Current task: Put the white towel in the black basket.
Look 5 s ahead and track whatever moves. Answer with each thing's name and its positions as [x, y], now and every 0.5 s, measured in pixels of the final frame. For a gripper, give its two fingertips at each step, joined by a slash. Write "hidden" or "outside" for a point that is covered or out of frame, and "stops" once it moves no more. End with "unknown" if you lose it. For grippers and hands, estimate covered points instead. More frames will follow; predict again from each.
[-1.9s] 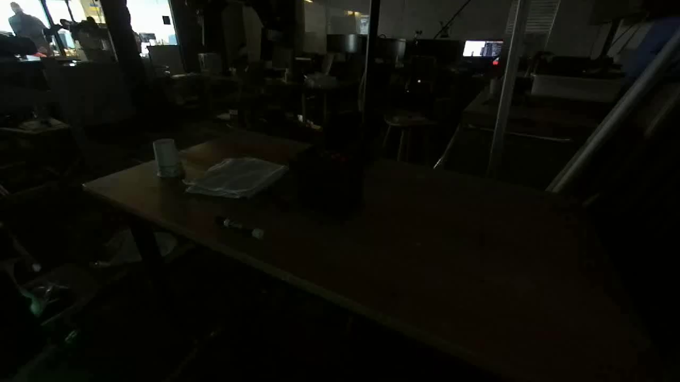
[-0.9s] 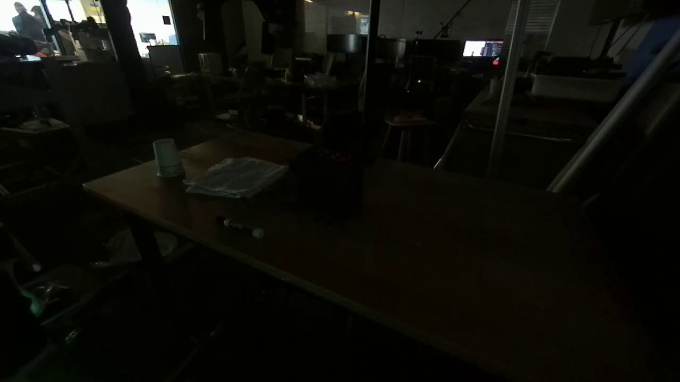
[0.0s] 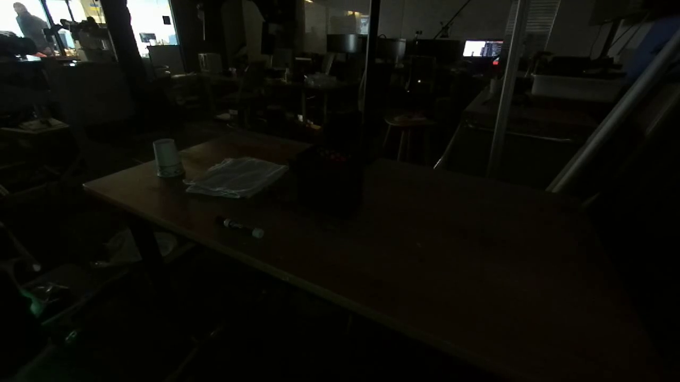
white towel: [237, 177] [237, 177] [237, 177] [237, 177] [237, 177] [237, 177] [236, 177] [231, 179] [231, 178] [240, 167] [273, 139]
gripper: [267, 52]/[215, 42] [247, 51]/[196, 45] [235, 45]/[188, 46] [245, 65]/[206, 68] [253, 109]/[219, 113] [267, 145]/[236, 149] [273, 174]/[243, 177] [263, 184]/[241, 185] [251, 172]/[245, 172] [249, 150]/[244, 149] [281, 116]/[276, 116]

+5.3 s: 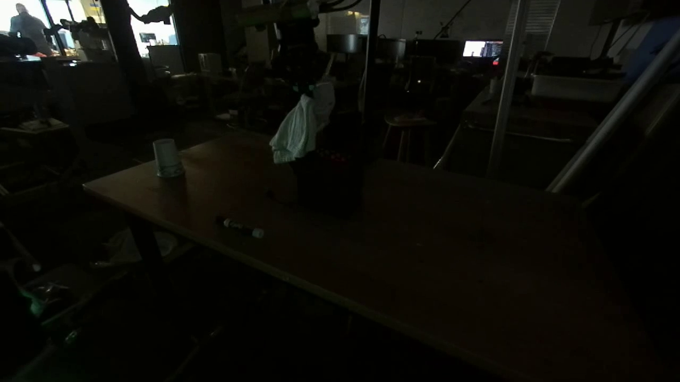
white towel: [302, 125] [331, 137] [324, 155] [314, 156] [306, 161] [305, 161] [295, 157] [302, 157] [309, 156] stops
black basket: [327, 180] [327, 180] [327, 180] [323, 181] [319, 181] [317, 180] [311, 177] [315, 177] stops
gripper: [311, 102]/[306, 103] [352, 116]/[347, 116] [348, 146]/[343, 147] [332, 148]/[327, 148] [320, 160]/[315, 159] [313, 173]/[308, 171] [302, 187]/[297, 185] [309, 179]/[304, 177] [338, 126]/[313, 121] [314, 104]/[278, 100] [286, 111]/[251, 112]

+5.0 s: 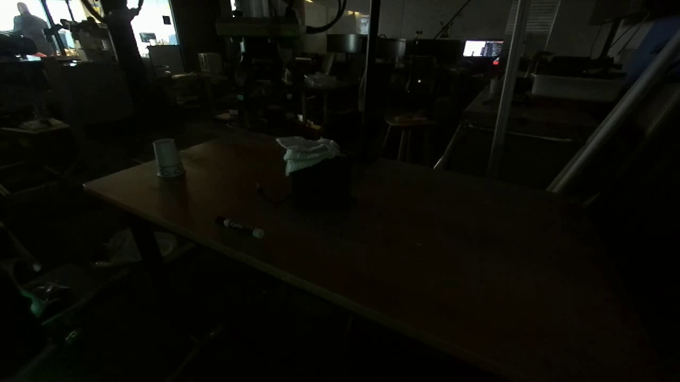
white towel: [309, 156] [309, 156] [309, 156] [312, 156] [315, 157] [321, 157] [335, 159] [335, 159] [335, 161] [330, 163] [325, 163]
black basket: [319, 176] [319, 176] [319, 176] [321, 177] [324, 177] [330, 178] [344, 181] [344, 181] [344, 181] [339, 181] [335, 182]
gripper: [286, 111]/[251, 112] [291, 117]/[258, 128] [292, 134]/[265, 145] [288, 146]/[278, 150] [287, 148]/[287, 148] [304, 146]/[304, 147] [318, 145]/[318, 146] [328, 143]/[327, 143] [338, 157]/[337, 157] [330, 171]/[329, 171] [315, 174]/[315, 174]

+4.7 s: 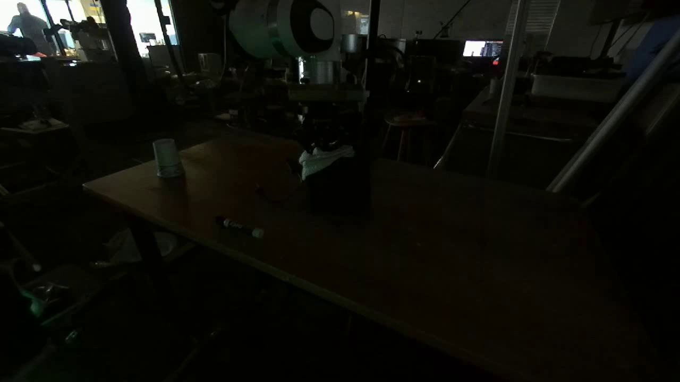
gripper: [324, 172]/[323, 172] [316, 173]/[315, 172] [323, 165]/[323, 165] [318, 135]/[318, 135] [290, 128]/[283, 127] [288, 127]/[259, 128] [299, 135]/[264, 140] [310, 146]/[277, 153] [328, 152]/[298, 163] [329, 156]/[300, 167] [327, 158]/[303, 167]

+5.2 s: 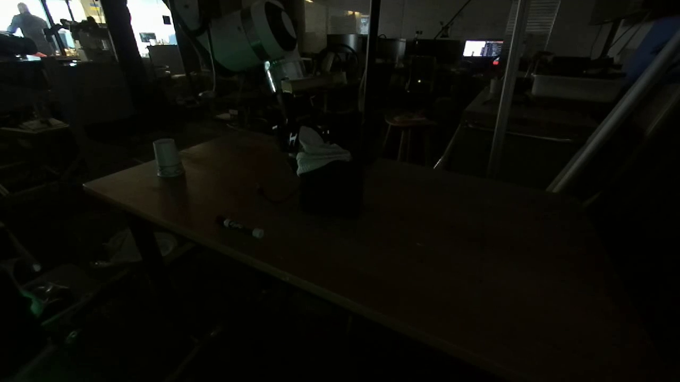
white towel: [321, 154] [321, 154] [322, 154] [324, 154] [327, 154] [331, 151] stops
gripper: [327, 158]/[303, 167] [329, 152]/[302, 163] [326, 151]/[304, 159] [317, 155]/[310, 157] [314, 154]/[312, 155] [327, 143]/[325, 143] [327, 136]/[324, 136] [321, 135]/[319, 135] [326, 133]/[323, 133] [327, 135]/[325, 135] [333, 144]/[330, 145]

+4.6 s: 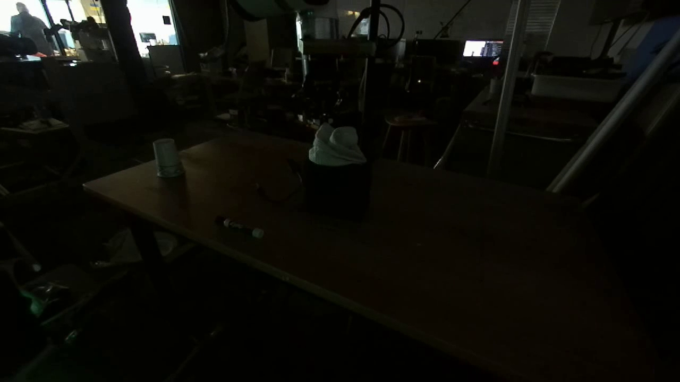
white towel: [337, 150] [336, 153] [333, 157] [323, 162] [313, 161] [304, 157] [304, 157] [304, 157] [304, 157] [304, 161] hidden
black basket: [337, 186] [336, 186] [335, 186] [325, 185] [314, 182] [306, 178] stops
gripper: [327, 136]/[325, 137] [335, 147]/[332, 147] [331, 158]/[329, 158] [320, 170]/[317, 170] [307, 168]/[304, 168] [302, 164]/[293, 163] [321, 141]/[290, 139] [319, 125]/[294, 126] [302, 137]/[301, 137] [303, 154]/[302, 154] [306, 174]/[305, 173]

